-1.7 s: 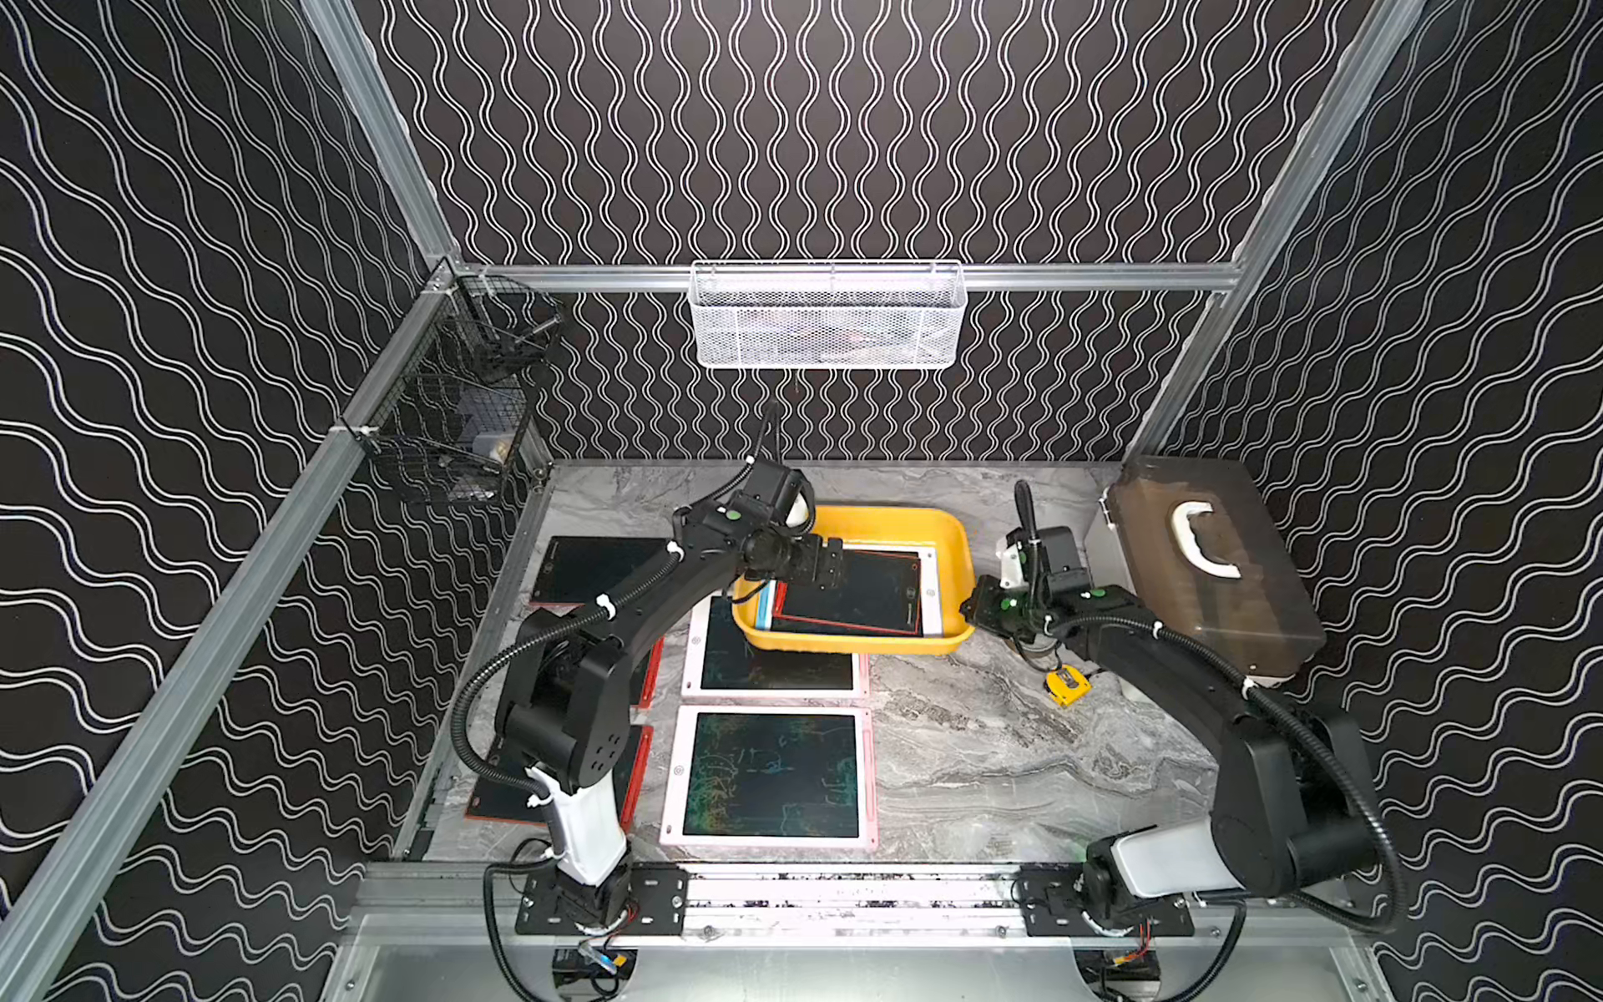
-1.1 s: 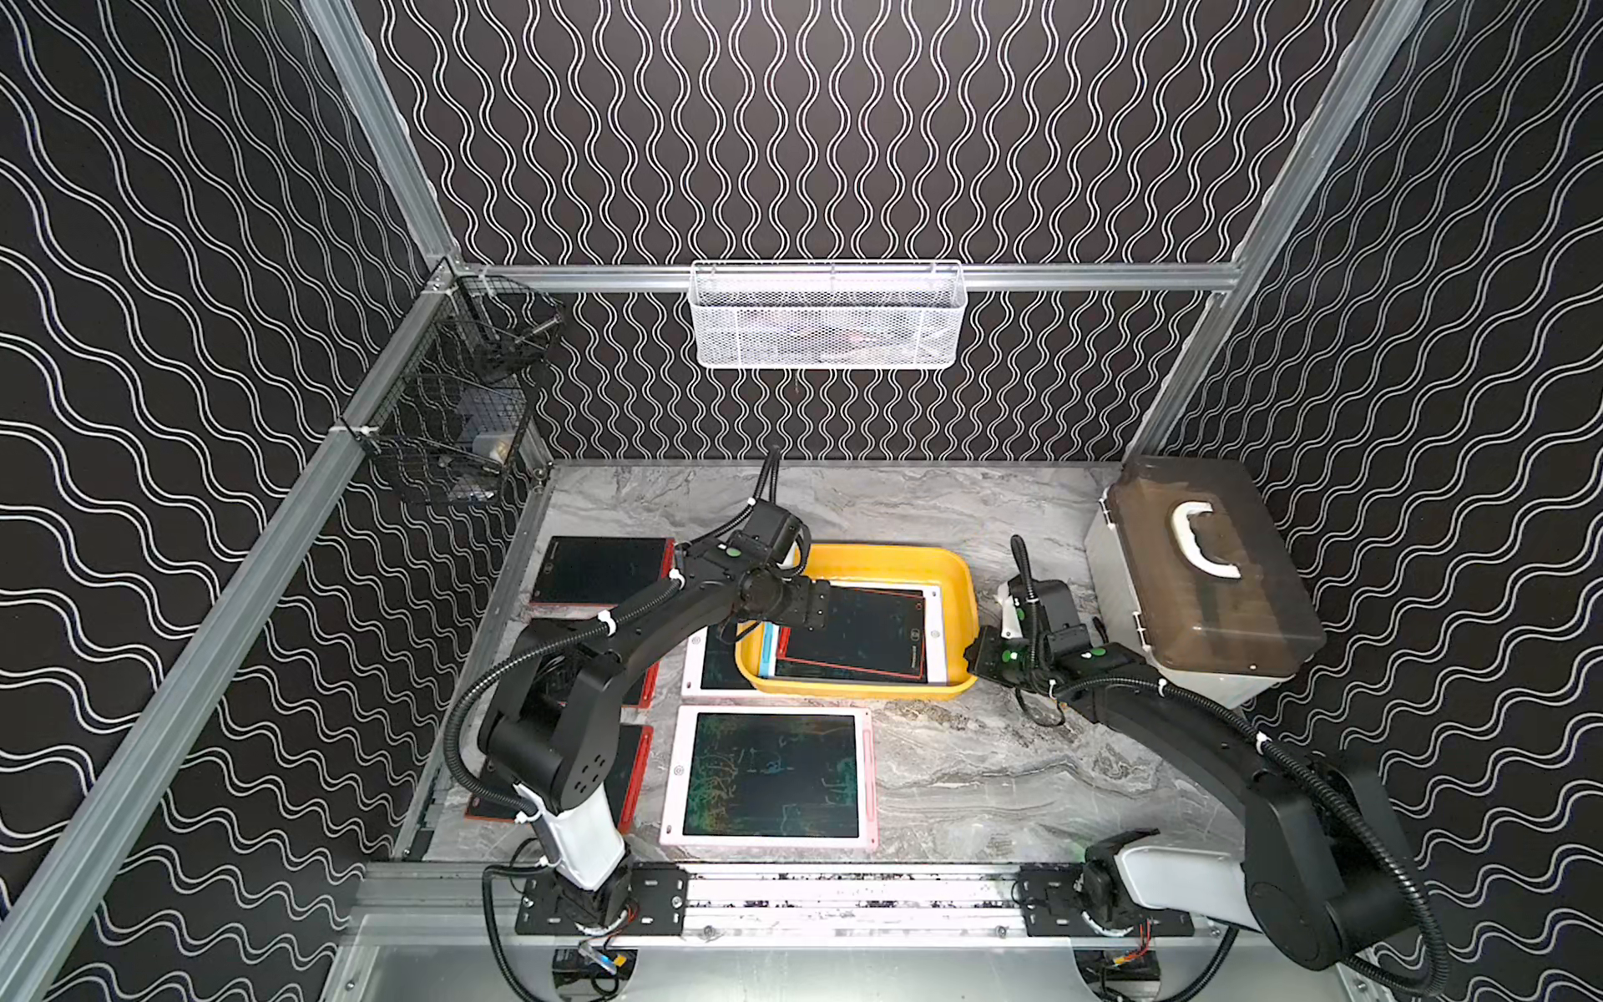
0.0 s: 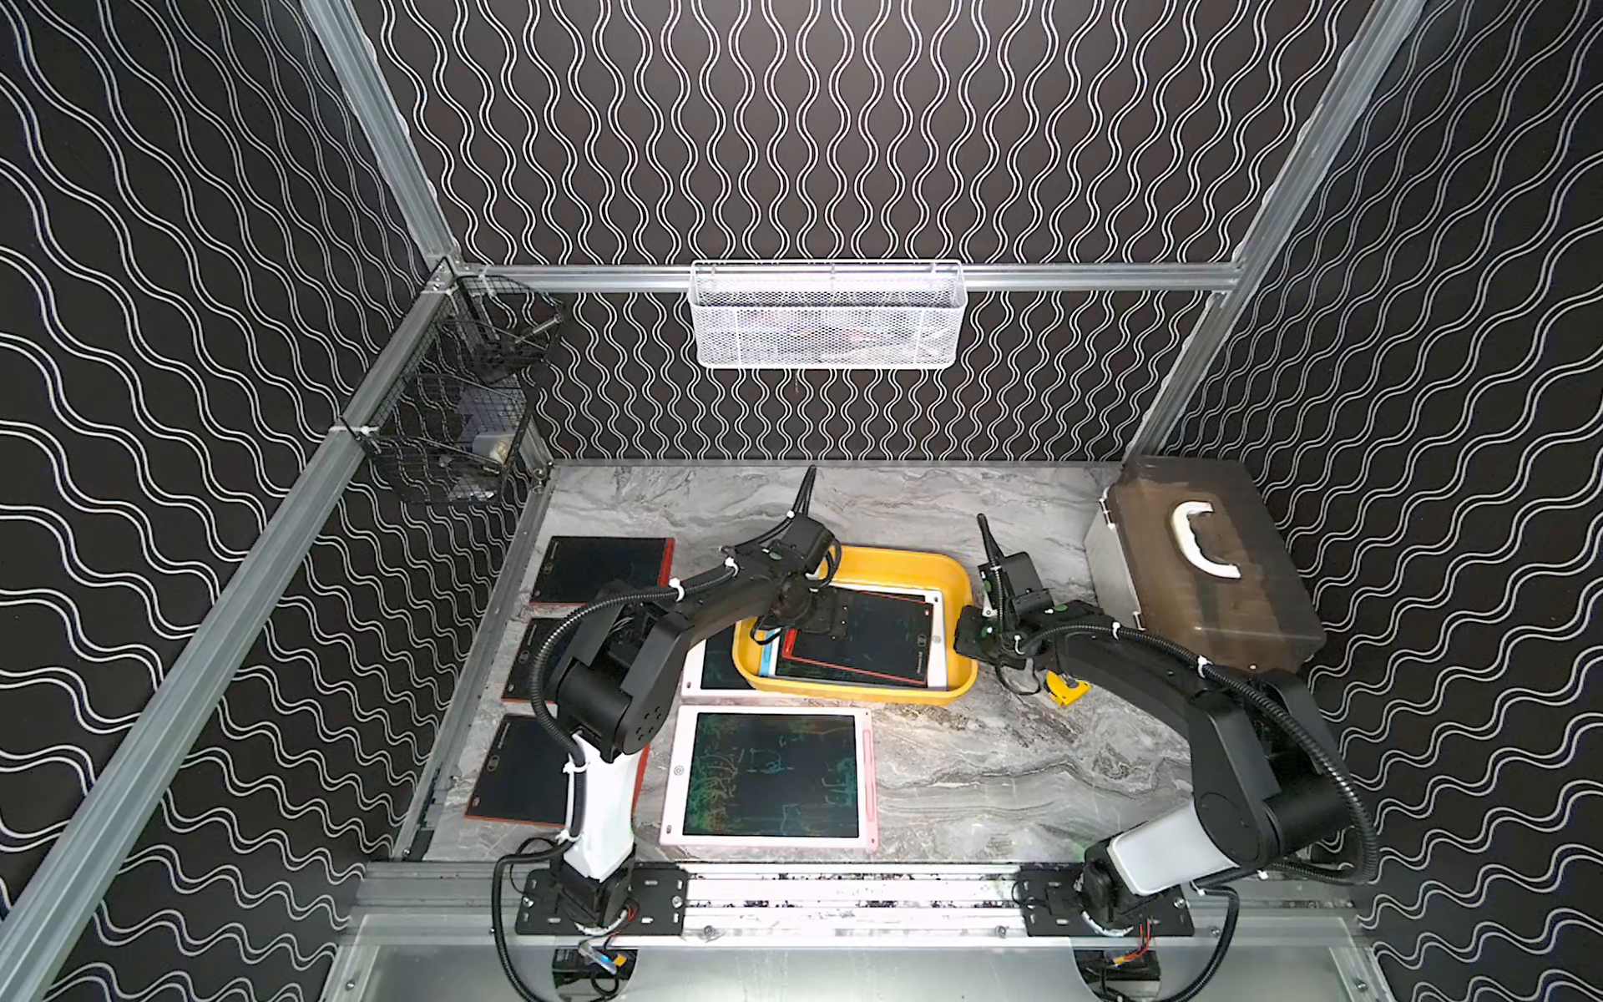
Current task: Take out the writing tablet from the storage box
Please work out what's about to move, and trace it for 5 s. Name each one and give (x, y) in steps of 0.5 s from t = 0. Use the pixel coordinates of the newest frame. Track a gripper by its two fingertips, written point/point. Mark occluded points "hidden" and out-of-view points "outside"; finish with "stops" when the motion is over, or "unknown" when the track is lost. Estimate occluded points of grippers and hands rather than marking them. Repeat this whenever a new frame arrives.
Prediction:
yellow storage box: (854, 624) (856, 622) (857, 621) (857, 621) (857, 619) (860, 617) (862, 612) (861, 609) (859, 609) (861, 593) (890, 550)
red writing tablet: (859, 634) (870, 635) (879, 636) (879, 636) (881, 636) (891, 630) (899, 619) (902, 611) (904, 609) (892, 573) (855, 502)
white and blue writing tablet: (854, 634) (856, 632) (857, 631) (857, 631) (858, 631) (863, 628) (863, 624) (862, 621) (862, 619) (860, 606) (885, 562)
robot's left gripper: (790, 622)/(846, 627) (821, 631)/(876, 636) (865, 607)/(915, 605) (825, 599)/(882, 606) (799, 622)/(855, 632) (823, 624)/(873, 627) (838, 601)/(885, 595) (865, 602)/(907, 589) (857, 597)/(877, 594) (865, 583)/(868, 582) (810, 497)/(813, 496)
robot's right gripper: (959, 636)/(967, 638) (958, 639)/(962, 640) (957, 641)/(960, 641) (960, 640)/(964, 641) (961, 642)/(963, 642) (960, 638)/(962, 639) (965, 635)/(968, 636) (959, 635)/(962, 636) (959, 634)/(962, 635) (959, 624)/(962, 625) (987, 572)/(990, 573)

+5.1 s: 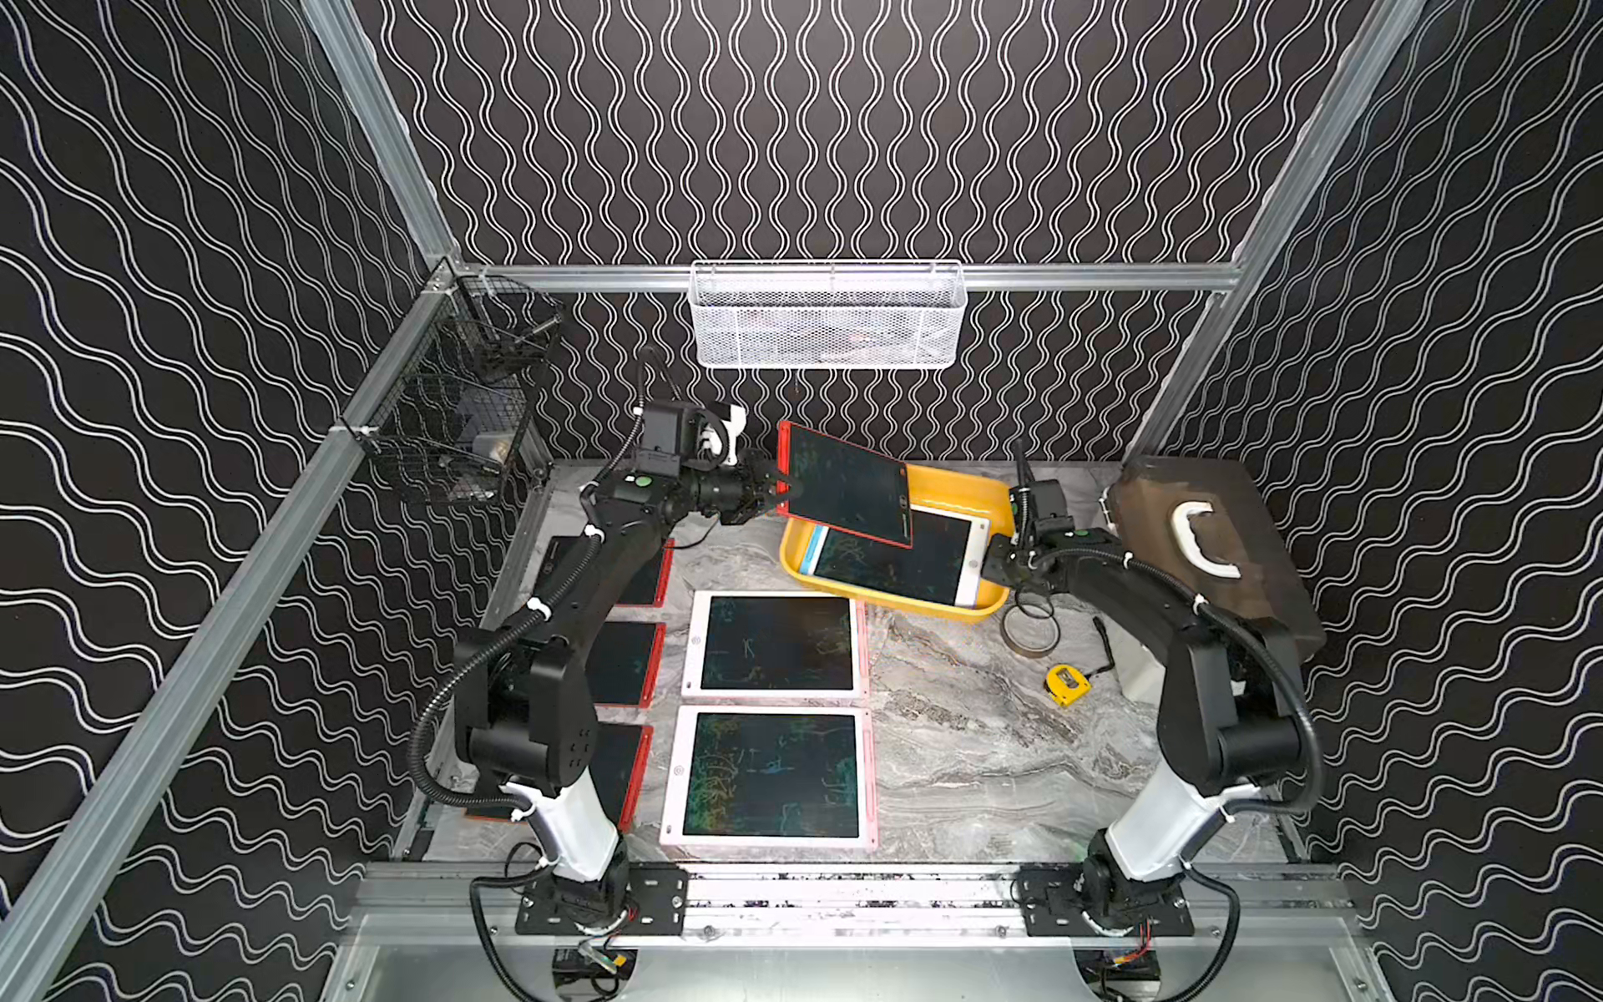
yellow storage box: (899, 539) (945, 518) (972, 504) (965, 504) stops
red writing tablet: (844, 483) (830, 477) (822, 476) (815, 486) (808, 496) (815, 506) (825, 529) (854, 609) (896, 665) (935, 710) (967, 738)
white and blue writing tablet: (894, 549) (936, 527) (959, 514) stops
robot's left gripper: (800, 488)/(802, 486) (782, 479)/(784, 477) (776, 481)/(778, 479) (750, 489)/(753, 487) (752, 508)/(754, 505) (757, 519)/(759, 517) (759, 531)/(760, 528) (800, 617)/(802, 615) (861, 706)/(864, 705) (898, 730)/(902, 729) (927, 743)/(932, 743)
robot's right gripper: (1000, 565)/(1003, 565) (1040, 538)/(1043, 539) (1040, 523)/(1061, 532) (987, 476)/(1013, 489) (914, 517)/(931, 527) (898, 519)/(904, 524) (905, 512)/(923, 522) (990, 508)/(1038, 527) (1020, 552)/(1075, 574) (1030, 601)/(1085, 616) (1036, 601)/(1097, 614)

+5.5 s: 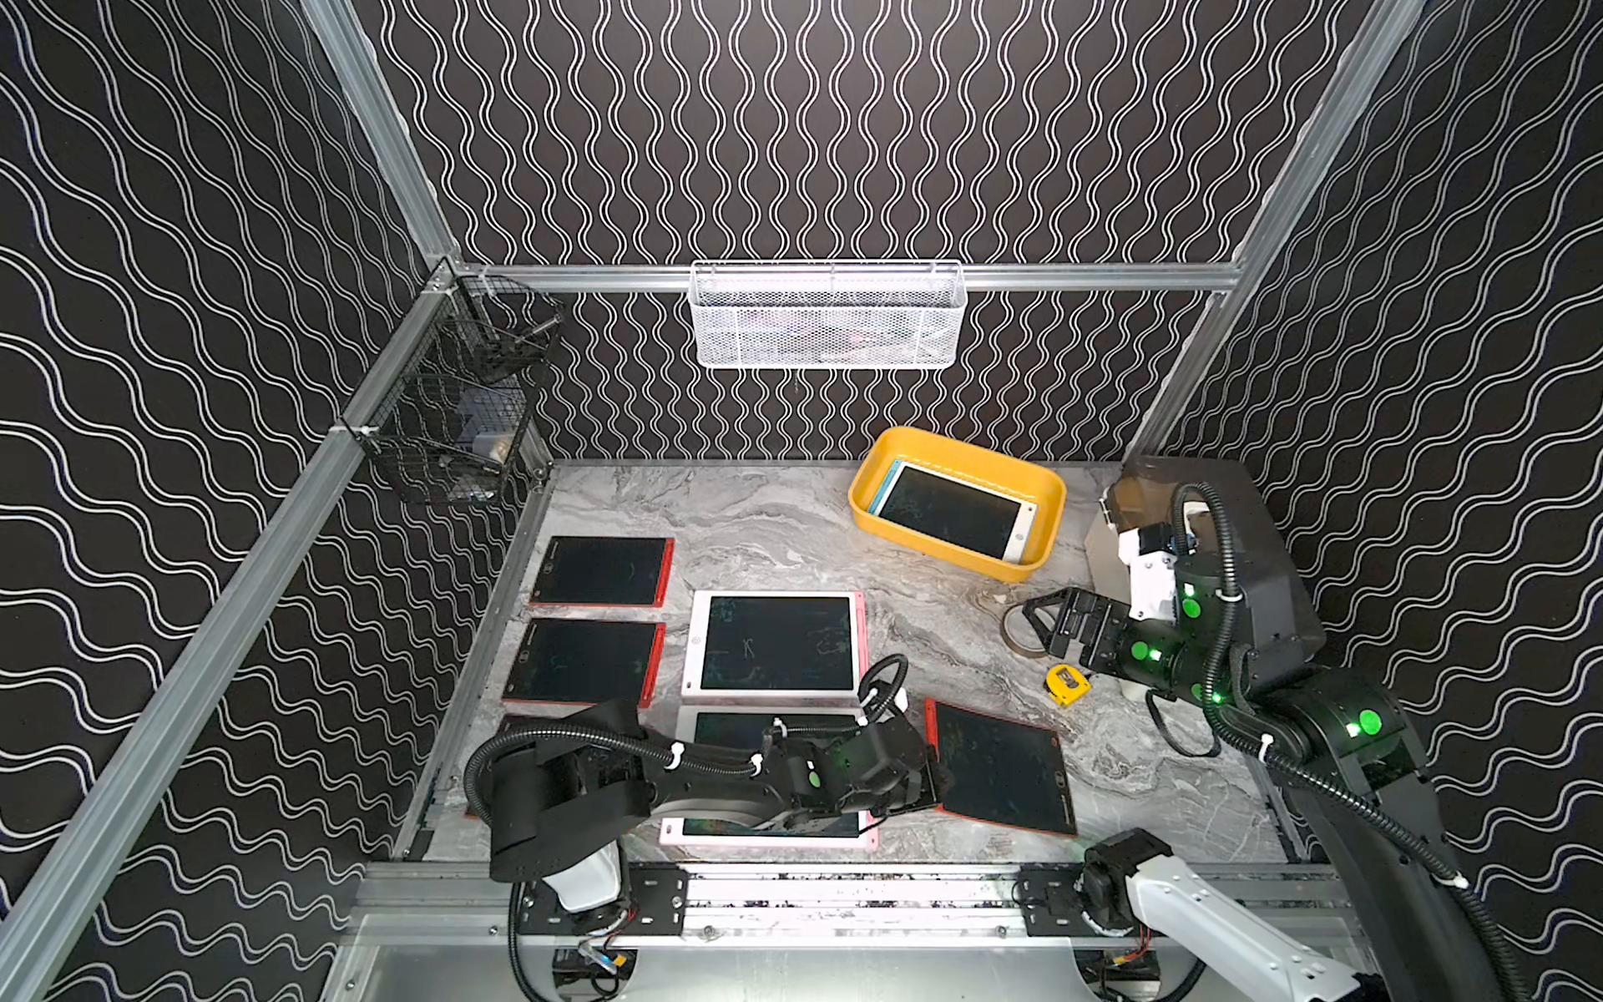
yellow storage box: (957, 504) (957, 504) (957, 504) (957, 504) (957, 504) (957, 504) (957, 504) (958, 499) (934, 503) (886, 516) (851, 558)
white and blue writing tablet: (952, 511) (952, 511) (952, 511) (952, 511) (952, 511) (952, 511) (952, 511) (955, 507) (930, 512) (879, 529) (848, 573)
robot's left gripper: (946, 782)/(950, 781) (942, 796)/(950, 794) (906, 811)/(934, 807) (913, 808)/(948, 807) (869, 735)/(930, 755) (821, 676)/(890, 714) (813, 567)/(879, 589) (806, 533)/(864, 542) (810, 514)/(866, 519) (782, 510)/(841, 517) (746, 574)/(806, 580)
robot's right gripper: (1030, 610)/(1092, 623) (1028, 616)/(1090, 629) (1024, 617)/(1086, 632) (1024, 618)/(1087, 634) (1017, 600)/(1082, 624) (1014, 568)/(1078, 598) (1032, 516)/(1080, 548) (1034, 543)/(1044, 550) (1042, 532)/(1044, 533) (970, 536)/(972, 537) (938, 592)/(940, 592)

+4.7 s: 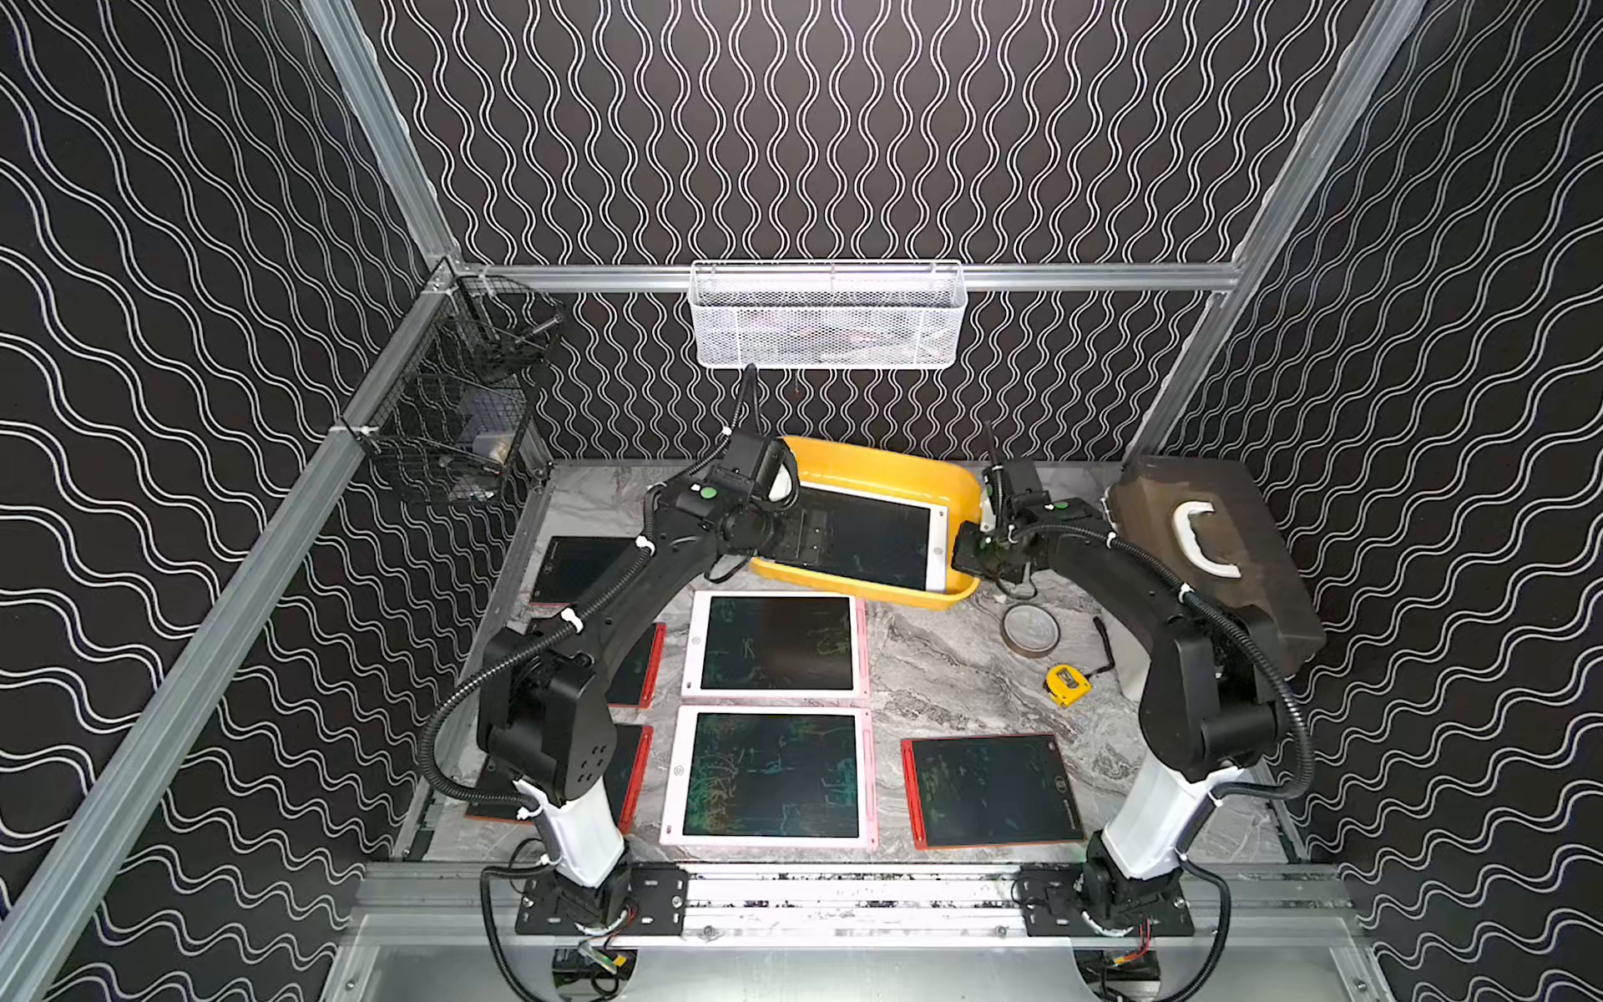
yellow storage box: (867, 521) (841, 582) (839, 599) (844, 601) (856, 601) (856, 598) (844, 593) (847, 586) (847, 585) (847, 584) (874, 549)
white and blue writing tablet: (859, 536) (840, 597) (842, 614) (851, 616) (866, 605) (868, 585) (859, 576) (857, 576) (860, 571) (862, 564) (822, 498)
robot's left gripper: (764, 537)/(824, 543) (738, 591)/(797, 597) (745, 613)/(803, 613) (767, 617)/(822, 610) (783, 588)/(834, 570) (812, 567)/(850, 539) (822, 563)/(853, 532) (811, 573)/(828, 564) (821, 569)/(824, 567) (823, 561)/(826, 560) (781, 502)/(783, 500)
robot's right gripper: (959, 560)/(962, 561) (943, 605)/(945, 605) (945, 614)/(948, 614) (945, 621)/(948, 621) (956, 625)/(959, 625) (954, 622)/(956, 622) (945, 616)/(948, 616) (948, 613)/(950, 613) (949, 612)/(952, 612) (948, 610)/(951, 610) (977, 584)/(979, 585)

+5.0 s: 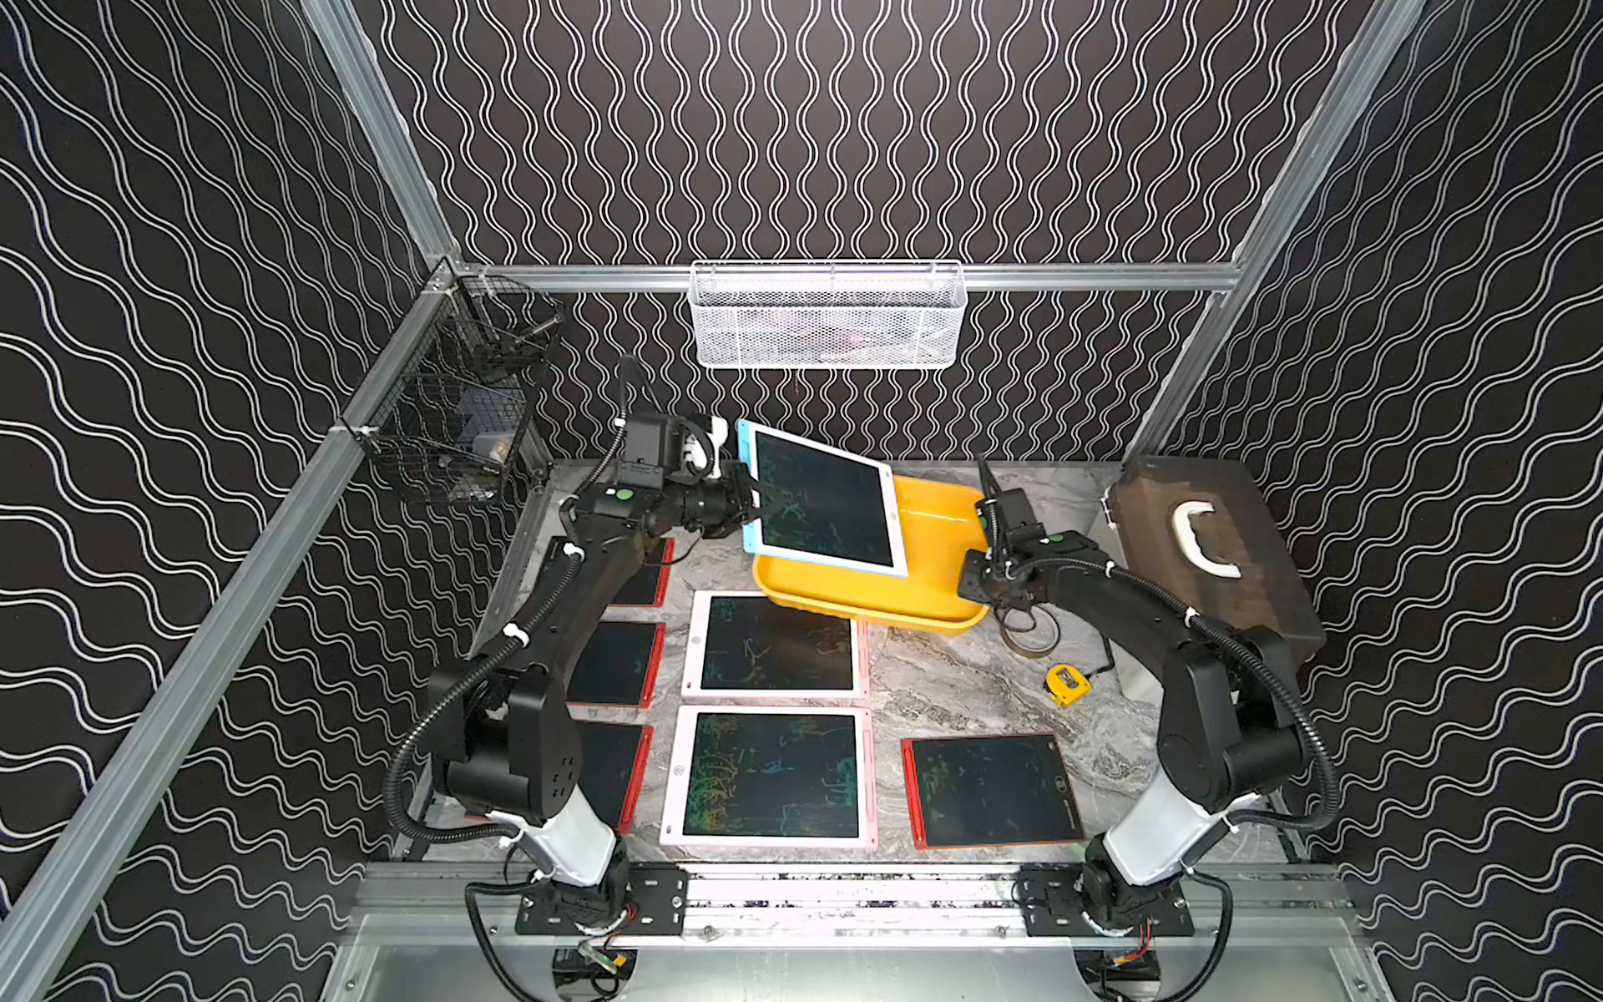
yellow storage box: (874, 549) (949, 491) (941, 490) (946, 489) (941, 490) (939, 491) (941, 489) (947, 483) stops
white and blue writing tablet: (822, 498) (817, 478) (816, 484) (812, 505) (800, 536) (765, 535) (750, 525) (765, 522) (773, 530) (768, 543) (764, 540)
robot's left gripper: (781, 502)/(783, 500) (771, 483)/(773, 481) (772, 488)/(774, 486) (771, 506)/(773, 504) (767, 533)/(769, 531) (708, 539)/(711, 537) (711, 511)/(714, 509) (719, 516)/(721, 513) (727, 533)/(729, 531) (715, 547)/(718, 542) (691, 544)/(710, 526)
robot's right gripper: (977, 584)/(979, 585) (1032, 530)/(1034, 531) (1027, 519)/(1029, 520) (1030, 478)/(1062, 486) (976, 510)/(1011, 524) (922, 537)/(956, 550) (934, 533)/(954, 546) (998, 532)/(1005, 539) (1018, 518)/(1027, 526) stops

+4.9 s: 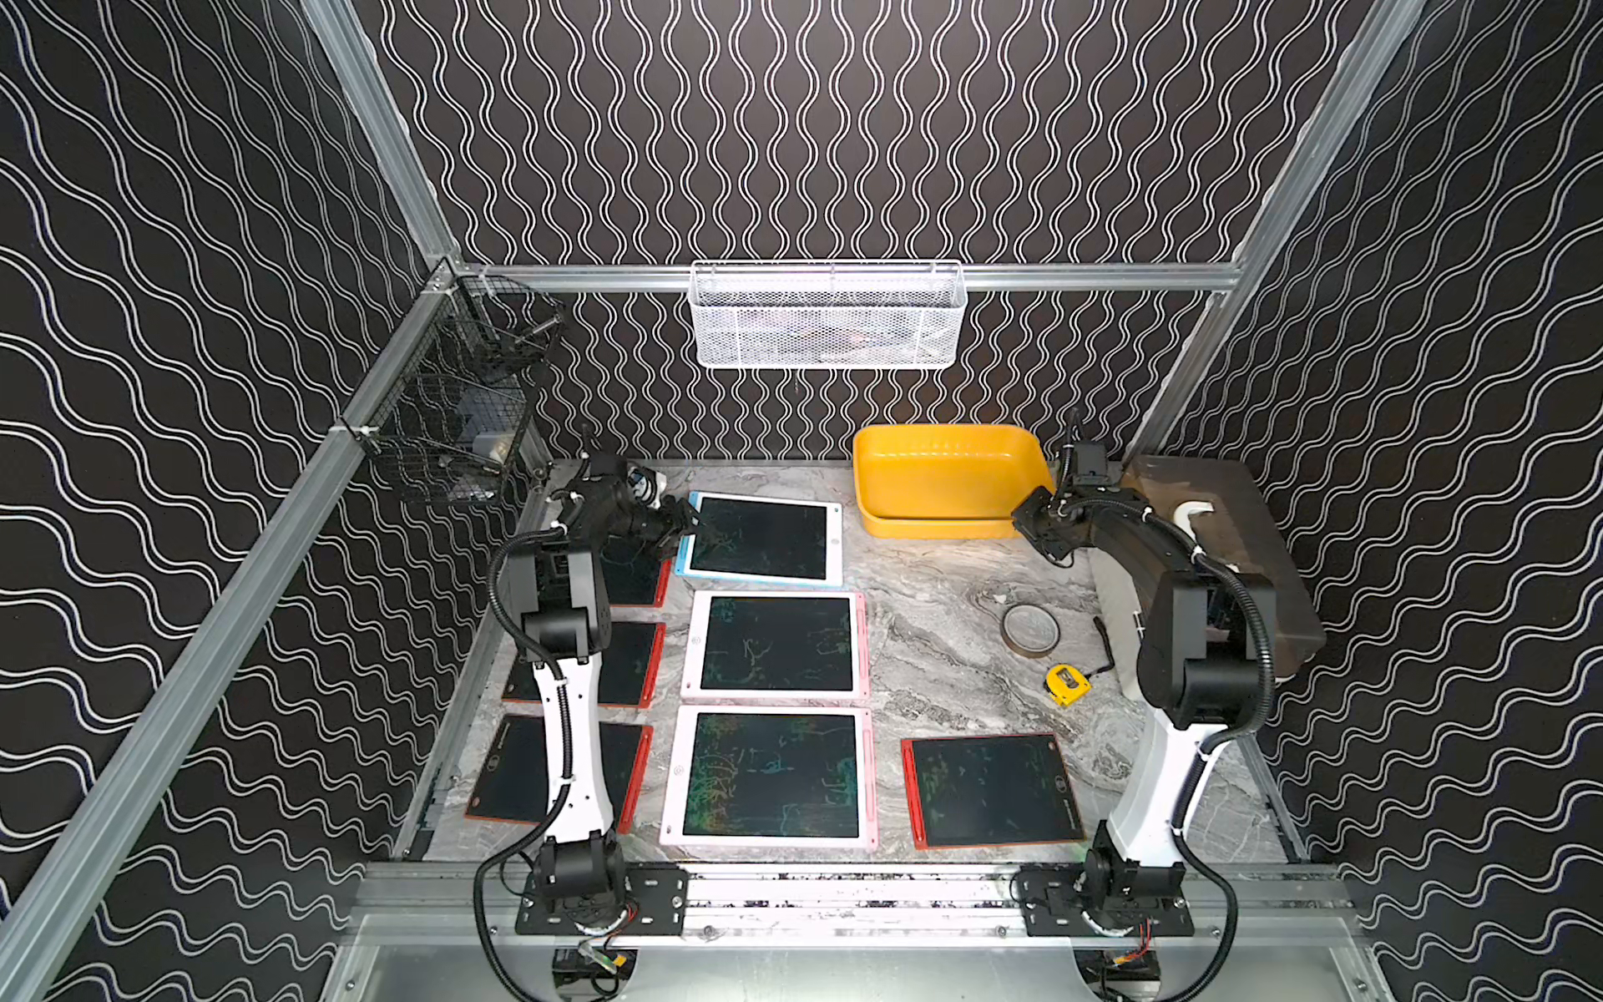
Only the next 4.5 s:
robot's left gripper: (694, 544)/(711, 527) (679, 549)/(703, 531) (622, 531)/(672, 516) (557, 542)/(622, 529) (577, 611)/(637, 597) (620, 605)/(678, 601) (644, 600)/(703, 604) stops
robot's right gripper: (1020, 521)/(1031, 530) (1020, 523)/(1032, 533) (1035, 500)/(1069, 523) (1048, 553)/(1106, 577) (1047, 592)/(1106, 612) (1041, 602)/(1099, 618) (1032, 598)/(1090, 609) stops

